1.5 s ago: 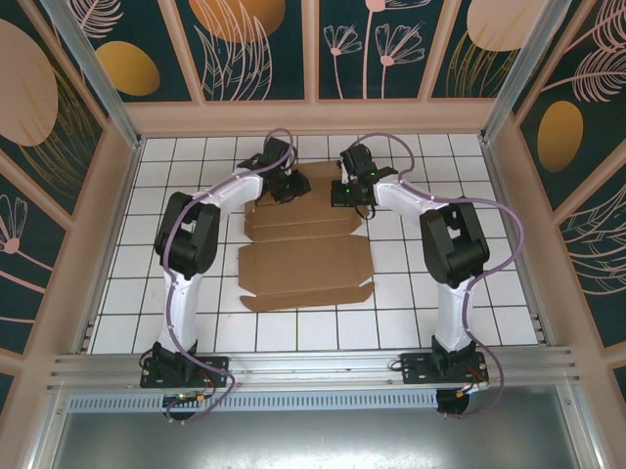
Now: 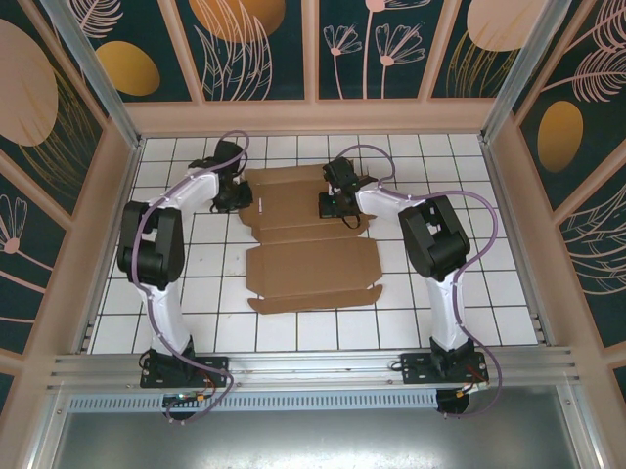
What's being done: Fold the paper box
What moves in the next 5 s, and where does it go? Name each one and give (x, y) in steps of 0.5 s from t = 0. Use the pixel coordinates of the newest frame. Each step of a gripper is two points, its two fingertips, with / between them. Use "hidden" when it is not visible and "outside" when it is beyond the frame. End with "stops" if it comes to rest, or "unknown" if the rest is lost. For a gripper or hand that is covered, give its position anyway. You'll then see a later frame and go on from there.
brown cardboard box: (310, 238) (310, 234) (309, 229) (314, 231) (313, 231) (313, 231) (312, 228) (310, 226) (308, 223) (306, 219) (305, 216)
robot's left gripper: (240, 205)/(243, 204) (238, 209)/(238, 208) (230, 210)/(230, 210) (242, 208)/(242, 208) (234, 188)/(256, 190) (257, 179)/(274, 174) (276, 200)/(291, 193) (279, 177)/(295, 165) (275, 175)/(292, 150) (269, 162)/(276, 143) (277, 152)/(279, 145)
robot's right gripper: (327, 210)/(328, 210) (327, 210)/(327, 210) (325, 209)/(325, 208) (328, 212)/(328, 212) (345, 173)/(359, 176) (361, 160)/(378, 163) (369, 175)/(369, 175) (377, 182)/(377, 182) stops

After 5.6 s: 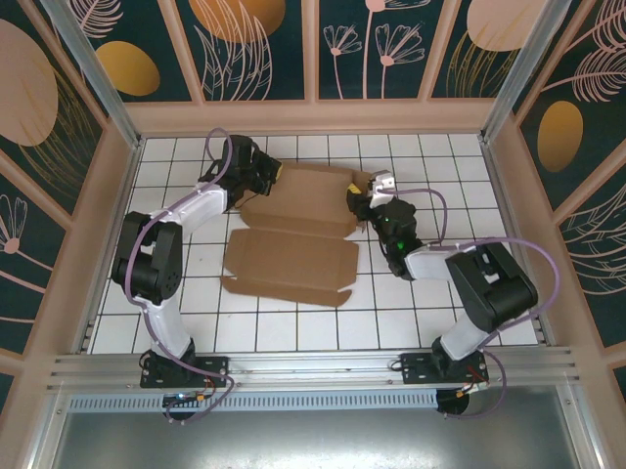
brown cardboard box: (296, 233) (292, 238) (301, 211) (304, 214) (307, 216) (306, 216) (303, 215) (303, 217) (301, 223) (297, 229) (294, 233)
robot's left gripper: (280, 168)/(280, 167) (281, 168)/(281, 168) (286, 161)/(286, 161) (292, 171)/(292, 170) (292, 175)/(293, 172) (292, 171)/(294, 164) (289, 170)/(292, 160) (292, 164)/(293, 163) (277, 167)/(277, 167) (269, 181)/(269, 181) (268, 183)/(268, 182)
robot's right gripper: (353, 185)/(371, 180) (359, 164)/(370, 163) (350, 156)/(367, 155) (316, 174)/(336, 168) (316, 174)/(334, 168) (316, 173)/(333, 166) (315, 175)/(331, 168) (315, 174)/(330, 168) (325, 157)/(342, 157) (340, 176)/(355, 186) (332, 178)/(345, 187)

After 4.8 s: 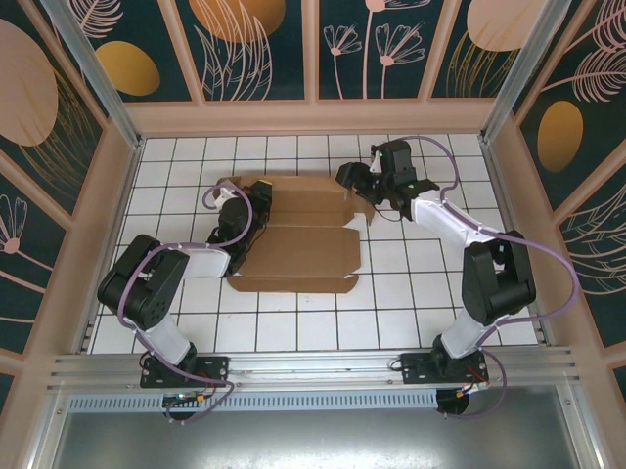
robot's right gripper: (339, 177)/(353, 186) (331, 179)/(340, 186) (347, 195)/(348, 195) (358, 211)/(359, 211) (354, 212)/(355, 212) (336, 212)/(336, 212) (358, 170)/(376, 169) (358, 200)/(370, 199) (354, 201)/(354, 201) (344, 202)/(345, 202) (335, 220)/(341, 220)

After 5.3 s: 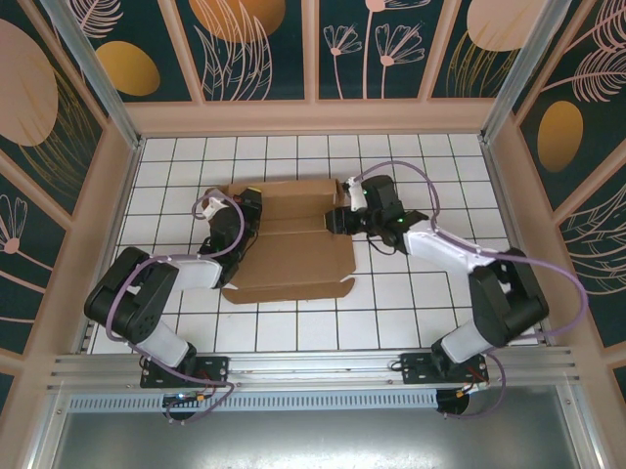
brown cardboard box: (286, 240) (286, 240) (286, 240) (286, 240) (286, 239) (287, 234) (287, 232) (288, 231) (286, 229) (291, 228) (316, 230)
robot's left gripper: (256, 190)/(256, 190) (257, 191)/(257, 191) (256, 191)/(256, 191) (256, 191)/(256, 191) (254, 190)/(254, 190) (255, 190)/(255, 190) (257, 188)/(257, 187) (255, 187)/(255, 187) (254, 186)/(254, 186) (258, 185)/(258, 185) (290, 182)/(290, 182)
robot's right gripper: (327, 219)/(339, 216) (350, 194)/(363, 188) (339, 210)/(350, 198) (332, 208)/(342, 197) (329, 199)/(335, 194) (333, 189)/(334, 188) (328, 195)/(336, 189) (330, 184)/(331, 183) (329, 180)/(331, 179) (337, 183)/(363, 174) (348, 166)/(362, 167)

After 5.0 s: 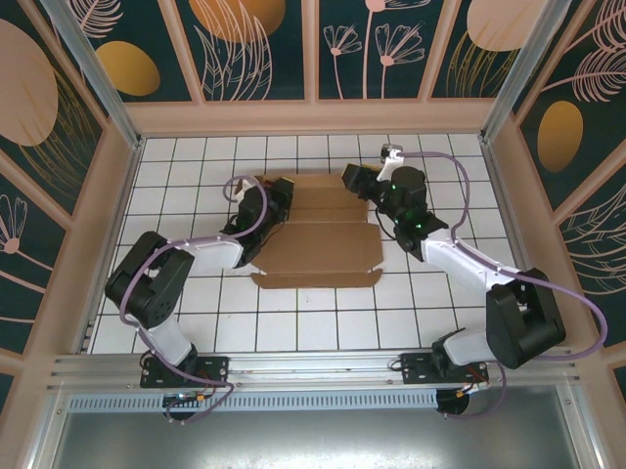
brown cardboard box: (316, 230) (319, 229) (321, 228) (321, 228) (321, 228) (322, 229) (322, 229) (325, 225) (328, 222) stops
robot's left gripper: (291, 182)/(291, 182) (294, 196)/(298, 185) (277, 187)/(286, 174) (241, 173)/(258, 165) (251, 180)/(267, 173) (239, 178)/(255, 170) (238, 181)/(254, 173) (238, 180)/(254, 173) (264, 177)/(280, 168) (268, 178)/(284, 168) (269, 181)/(286, 170)
robot's right gripper: (348, 166)/(362, 167) (354, 179)/(362, 192) (330, 187)/(337, 205) (315, 180)/(320, 192) (326, 187)/(329, 198) (325, 173)/(326, 189) (314, 178)/(316, 193) (317, 175)/(317, 178) stops

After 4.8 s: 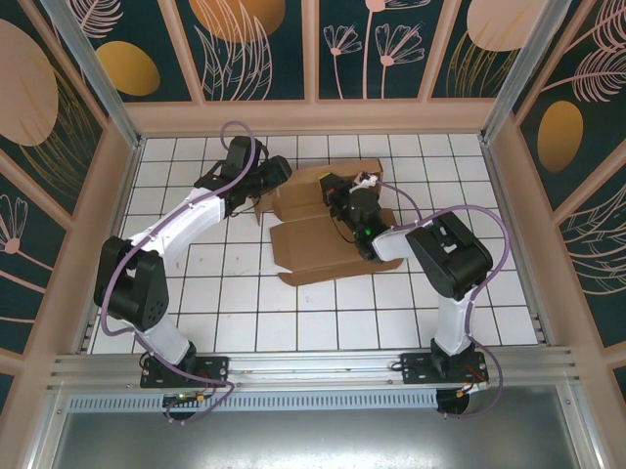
brown cardboard box: (329, 221) (328, 221) (326, 221) (325, 220) (325, 218) (324, 218) (324, 218) (324, 218) (321, 218) (310, 220) (301, 218)
robot's left gripper: (268, 179)/(285, 168) (266, 184)/(283, 173) (271, 188)/(285, 178) (271, 186)/(283, 178) (213, 171)/(226, 165) (231, 206)/(247, 204) (248, 202)/(263, 205) (258, 197)/(274, 201) (254, 193)/(268, 195) (254, 194)/(257, 194) (242, 188)/(244, 188)
robot's right gripper: (322, 176)/(322, 176) (320, 176)/(320, 176) (317, 176)/(317, 176) (317, 175)/(317, 175) (315, 172)/(315, 172) (312, 172)/(312, 172) (310, 171)/(310, 172) (308, 172)/(308, 172) (307, 173)/(307, 173) (301, 178)/(301, 178) (299, 185)/(299, 186)

